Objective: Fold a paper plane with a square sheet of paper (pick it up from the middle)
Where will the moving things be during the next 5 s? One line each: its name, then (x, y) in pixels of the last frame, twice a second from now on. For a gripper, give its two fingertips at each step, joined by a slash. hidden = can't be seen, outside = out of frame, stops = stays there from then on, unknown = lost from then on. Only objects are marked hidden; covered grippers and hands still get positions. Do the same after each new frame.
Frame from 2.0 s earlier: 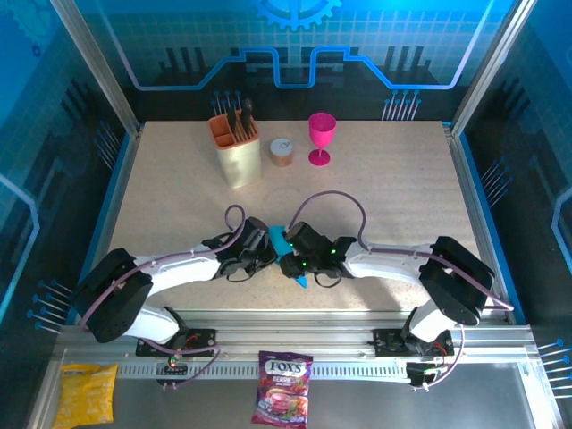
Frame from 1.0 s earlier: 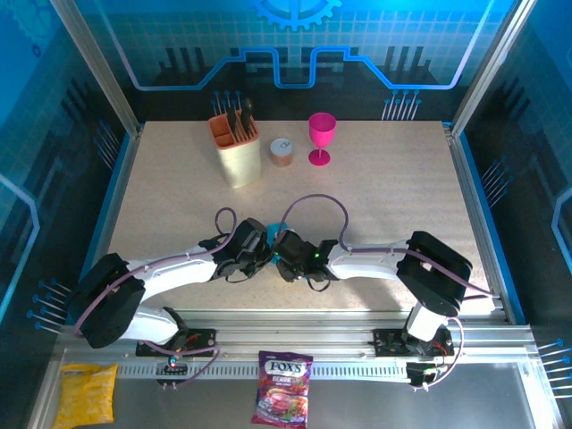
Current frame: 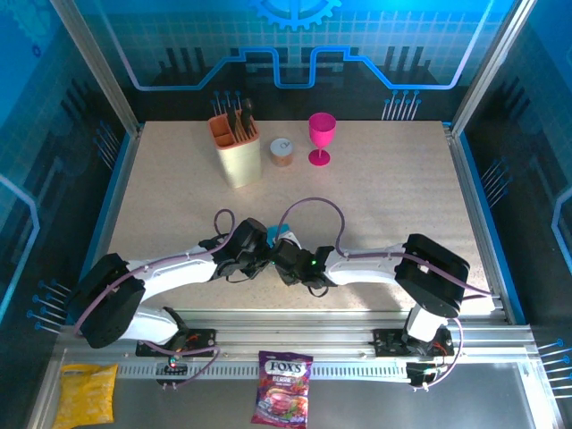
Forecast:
robot's left gripper: (270, 257)/(271, 257) (270, 258)/(273, 256) (255, 249)/(268, 237) (265, 250)/(280, 240) (272, 255)/(283, 247) (279, 251)/(279, 251) (277, 256)/(277, 256) stops

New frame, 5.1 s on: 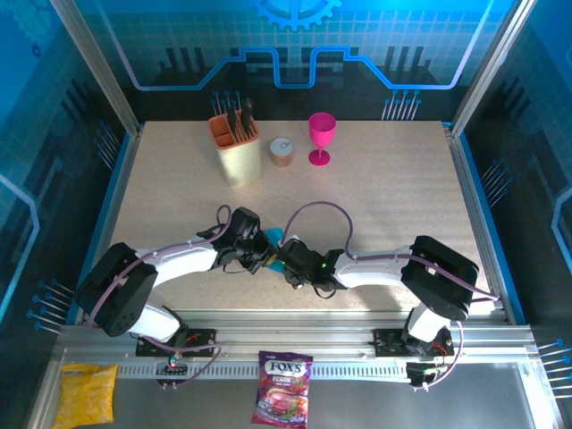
folded teal paper: (279, 254) (277, 255) (277, 255) (274, 255) (274, 256) (271, 257) (269, 257) (269, 257) (268, 256) stops
robot's left gripper: (276, 256)/(276, 256) (275, 256)/(275, 256) (274, 256)/(274, 256) (274, 256)/(274, 256) (271, 257)/(272, 257) (268, 258)/(268, 258) (267, 259)/(267, 259) (266, 259)/(267, 259) (266, 258)/(266, 258) (255, 248)/(263, 241) (262, 254)/(263, 254)

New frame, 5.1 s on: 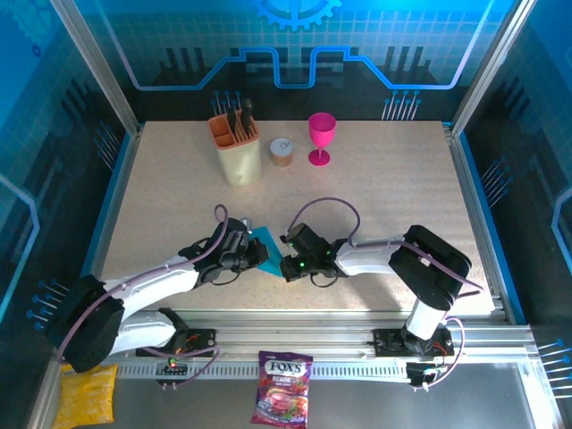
robot's left gripper: (266, 254)/(267, 253) (278, 250)/(278, 250) (273, 251)/(274, 251) (273, 253)/(273, 253) (271, 251)/(271, 251) (268, 250)/(268, 250) stops
robot's right gripper: (284, 270)/(285, 270) (280, 271)/(281, 271) (280, 271)/(280, 271) (279, 271)/(280, 271) (279, 272)/(279, 272) (278, 272)/(279, 272) (278, 272)/(279, 271) (295, 258)/(304, 256) (285, 267)/(286, 267) (268, 266)/(269, 266) (274, 271)/(274, 271)

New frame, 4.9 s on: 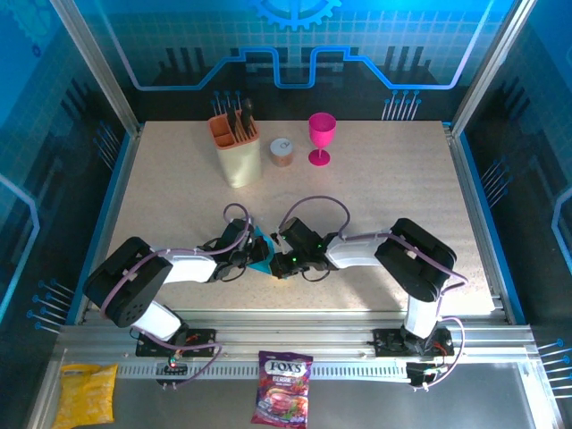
folded teal paper: (260, 252) (260, 252) (260, 253) (259, 252) (258, 252) (257, 252) (257, 252) (256, 251) (251, 247) stops
robot's left gripper: (265, 248)/(265, 248) (265, 248)/(265, 248) (265, 247)/(265, 247) (264, 247)/(264, 247) (263, 248)/(263, 248) (263, 242)/(263, 242) (273, 258)/(274, 258) (271, 257)/(272, 257) (265, 251)/(265, 251) (257, 246)/(258, 246) (243, 236)/(243, 236)
robot's right gripper: (273, 271)/(274, 270) (280, 273)/(280, 273) (296, 281)/(297, 281) (276, 262)/(277, 262) (280, 269)/(281, 269) (279, 269)/(280, 269) (279, 269)/(279, 269) (279, 269)/(280, 269) (275, 266)/(276, 266) stops

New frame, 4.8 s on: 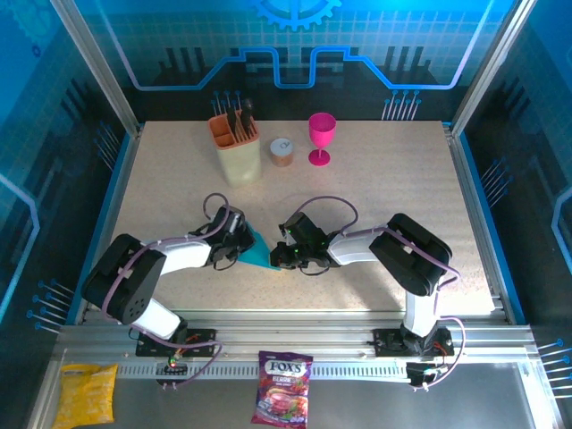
robot's left gripper: (249, 240)/(249, 240) (235, 232)/(235, 231) (206, 221)/(206, 220) (255, 224)/(255, 224) (259, 233)/(259, 233) stops
robot's right gripper: (274, 266)/(275, 266) (274, 266)/(275, 266) (274, 266)/(275, 266) (274, 266)/(274, 266) (281, 269)/(282, 269) (300, 281)/(301, 281) (292, 269)/(299, 269) (290, 269)/(296, 270) (289, 268)/(295, 270) (274, 250)/(279, 251) (280, 255)/(280, 255)

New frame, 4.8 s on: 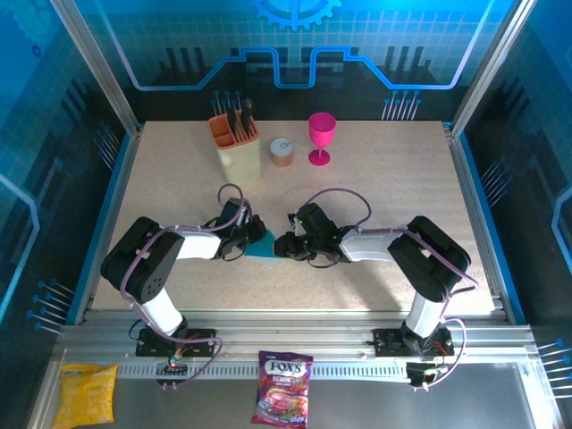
folded teal paper: (259, 241) hidden hidden hidden (323, 245) (323, 245) (323, 245) (323, 245) (320, 245) stops
robot's left gripper: (263, 230)/(263, 230) (246, 226)/(246, 225) (233, 224)/(241, 218) (224, 235)/(233, 227) (221, 242)/(231, 232) (271, 248)/(283, 243) (321, 249)/(333, 246) (322, 249)/(334, 247) (314, 250)/(326, 248) (314, 249)/(325, 248) (309, 244)/(321, 242)
robot's right gripper: (274, 251)/(280, 252) (295, 253)/(296, 253) (353, 220)/(354, 220) (341, 252)/(341, 251) (296, 258)/(314, 250) (334, 232)/(353, 235) (346, 242)/(360, 251) (341, 243)/(353, 251) (337, 245)/(347, 253) (331, 248)/(337, 253) (332, 251)/(333, 251)

